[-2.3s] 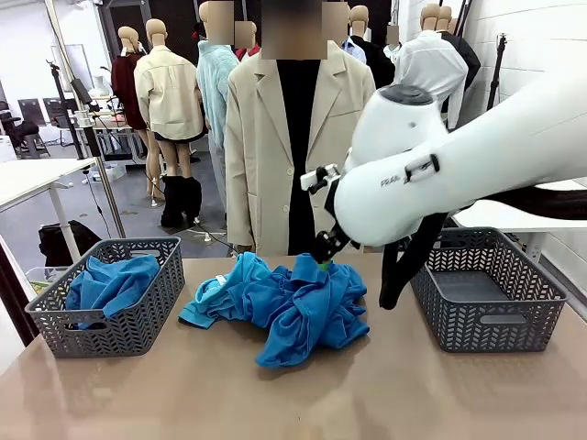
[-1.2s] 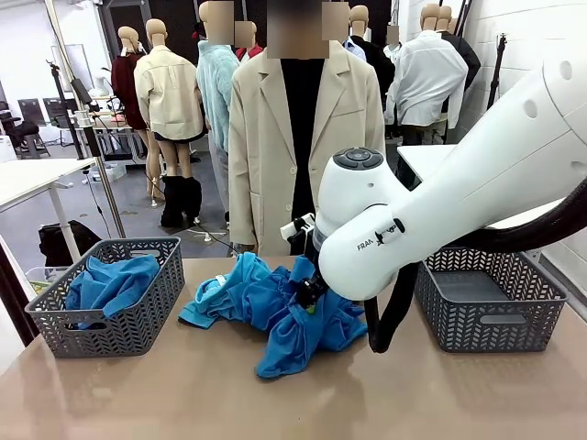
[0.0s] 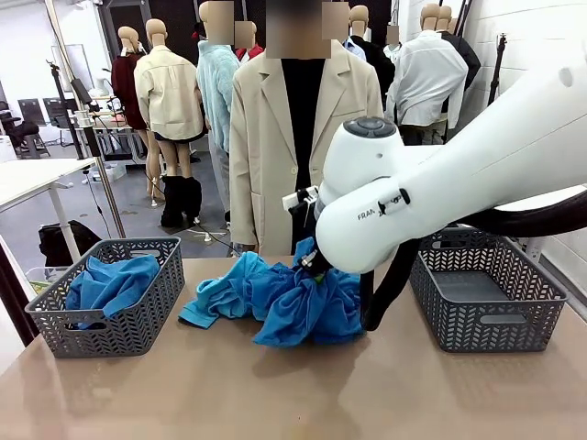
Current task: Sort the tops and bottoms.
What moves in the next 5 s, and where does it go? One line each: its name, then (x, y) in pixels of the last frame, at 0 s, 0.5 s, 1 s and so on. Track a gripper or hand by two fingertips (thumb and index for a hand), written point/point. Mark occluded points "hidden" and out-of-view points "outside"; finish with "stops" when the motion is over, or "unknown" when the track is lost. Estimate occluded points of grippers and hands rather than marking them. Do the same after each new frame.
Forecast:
blue polo shirt: (308, 299) (314, 289) (320, 288) (333, 226) (346, 164) (353, 122) (352, 114) (354, 113) (357, 112) (350, 114) (338, 119)
blue polo shirt with red label: (305, 290) (316, 279) (319, 279) (316, 275) (312, 272) (311, 275) (312, 282) stops
hand on the left: (252, 258)/(247, 268) (251, 259)/(246, 268) (250, 259)/(245, 268) (250, 259)/(245, 268) (250, 259)/(245, 268) (250, 259)/(245, 268) (235, 250)/(228, 257) (195, 226)/(184, 232) (156, 202)/(141, 206) (145, 191)/(129, 195) (152, 189)/(137, 193)
hand on the right: outside outside outside outside outside (369, 257)/(373, 265) (367, 256)/(371, 265) (362, 255)/(366, 264) (357, 254)/(361, 263) (359, 254)/(364, 263) (367, 254)/(372, 263)
robot's right gripper: (321, 273)/(318, 275) (321, 235)/(317, 237) (329, 233)/(317, 238) (330, 219)/(327, 220) (347, 88)/(344, 89) outside stops

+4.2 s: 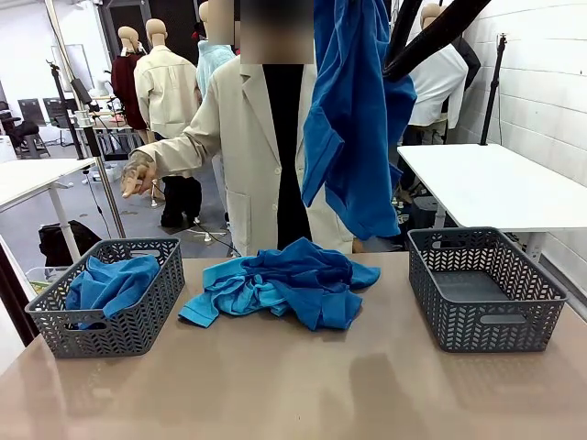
blue polo shirt: (358, 112) (345, 116) (333, 120) (271, 139) (198, 162) (157, 175) (164, 172) (172, 169) (165, 174) (163, 176) (170, 175)
hand on the left: (140, 192)/(124, 196) (147, 190)/(132, 194) (154, 188)/(140, 192) outside outside outside outside outside outside outside outside
hand on the right: (355, 254)/(360, 263) (362, 254)/(367, 263) (370, 254)/(375, 263) (370, 254)/(375, 263) (369, 255)/(373, 264) (367, 255)/(372, 264) (365, 255)/(370, 264) stops
robot's right gripper: outside outside (333, 8)/(329, 8) outside (145, 93)/(142, 92) (162, 56)/(158, 55) (160, 68)/(157, 67) (161, 60)/(158, 59) (158, 58)/(155, 57) (158, 58)/(155, 57) (157, 64)/(154, 63)

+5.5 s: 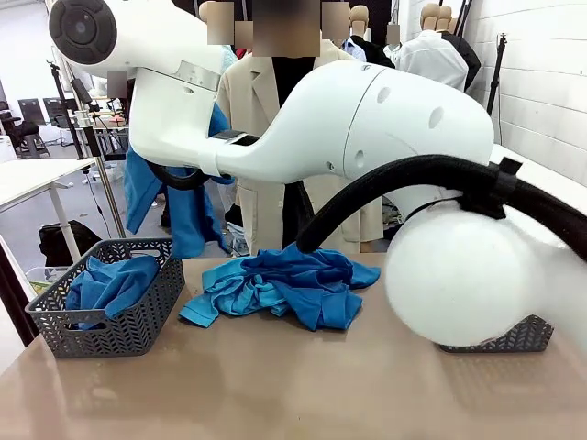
blue polo shirt: (176, 174) (136, 205) (97, 235) (81, 257) (82, 274) (83, 279) (85, 277) stops
hand on the left: outside outside outside outside outside outside outside outside outside (219, 241)/(211, 251) (245, 258)/(240, 266)
robot's right gripper: (162, 58)/(158, 56) (126, 73)/(123, 72) (79, 108)/(75, 107) (81, 215)/(77, 214) (115, 221)/(109, 221) (132, 224)/(101, 227) (152, 190)/(107, 195) (150, 194)/(105, 198) (152, 192)/(107, 197) (202, 157)/(160, 169) (339, 100)/(290, 121)

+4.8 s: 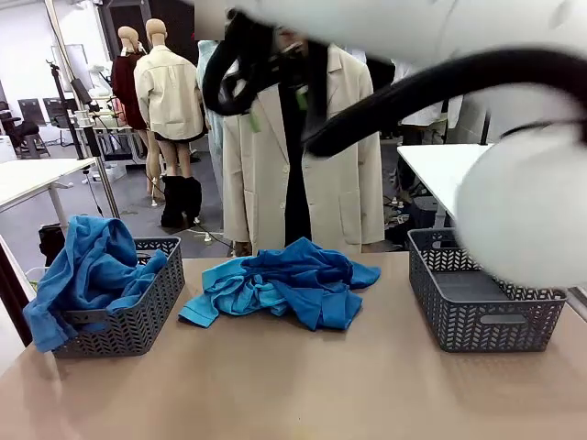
robot's left gripper: outside outside outside outside outside outside (90, 171)/(86, 152) (110, 183)/(106, 165) (197, 222)/(201, 205) (243, 219)/(247, 202) (248, 229)/(252, 212)
robot's right gripper: (295, 110)/(253, 130) (348, 102)/(297, 124) (343, 115)/(296, 137) (499, 131)/(440, 150) (535, 169)/(470, 172) (546, 162)/(479, 168) stops

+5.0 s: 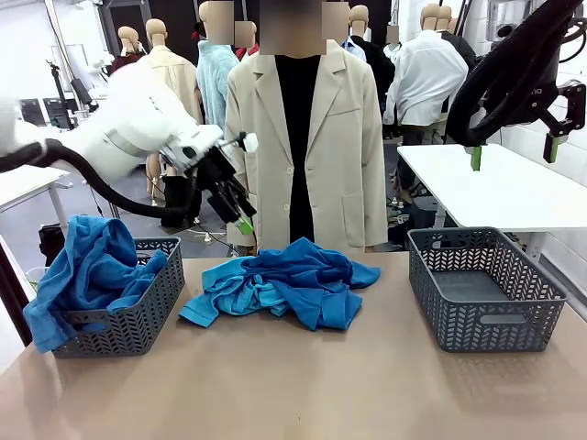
blue polo shirt with red label: (312, 282) (312, 282) (312, 282) (312, 282) (311, 280) (304, 272) (264, 237) (242, 158) (231, 125) (238, 129) (236, 129)
hand on the left: (249, 259)/(244, 268) (249, 259)/(244, 268) (249, 259)/(243, 268) (249, 259)/(243, 268) (249, 259)/(243, 268) outside outside outside (248, 260)/(242, 269) (190, 245)/(177, 248) (139, 184)/(122, 192)
robot's left gripper: (248, 229)/(252, 212) (282, 255)/(286, 236) (285, 262)/(290, 244) (287, 263)/(291, 252) (291, 255)/(292, 253) (286, 234)/(286, 234) (255, 175)/(256, 175) (235, 71)/(235, 70) (225, 29)/(225, 27) (229, 33)/(229, 32) (228, 33)/(228, 32)

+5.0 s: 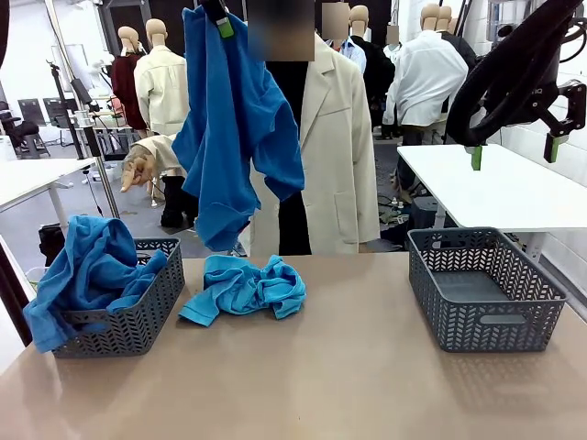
blue polo shirt: (86, 275) (86, 275) (86, 275) (86, 275) (86, 276) (85, 284) (84, 287) stops
blue polo shirt with red label: (236, 129) (238, 129) (236, 129) (211, 122) (124, 112) (102, 160) (90, 175) (87, 182) (93, 221) (95, 239) (94, 238)
hand on the left: (139, 184)/(122, 192) (134, 189)/(120, 197) (138, 186)/(126, 194) (141, 180)/(127, 189) outside (155, 177)/(142, 181) (154, 176)/(141, 181) (152, 176)/(139, 181) stops
robot's left gripper: (228, 33)/(228, 32) (228, 33)/(228, 31) (228, 33)/(228, 31) (192, 23)/(192, 22) (94, 14)/(94, 13) (72, 69)/(71, 68) (59, 112)/(58, 111) (63, 110)/(62, 109) (64, 189)/(63, 188) (72, 229)/(71, 229) (68, 205)/(58, 202)

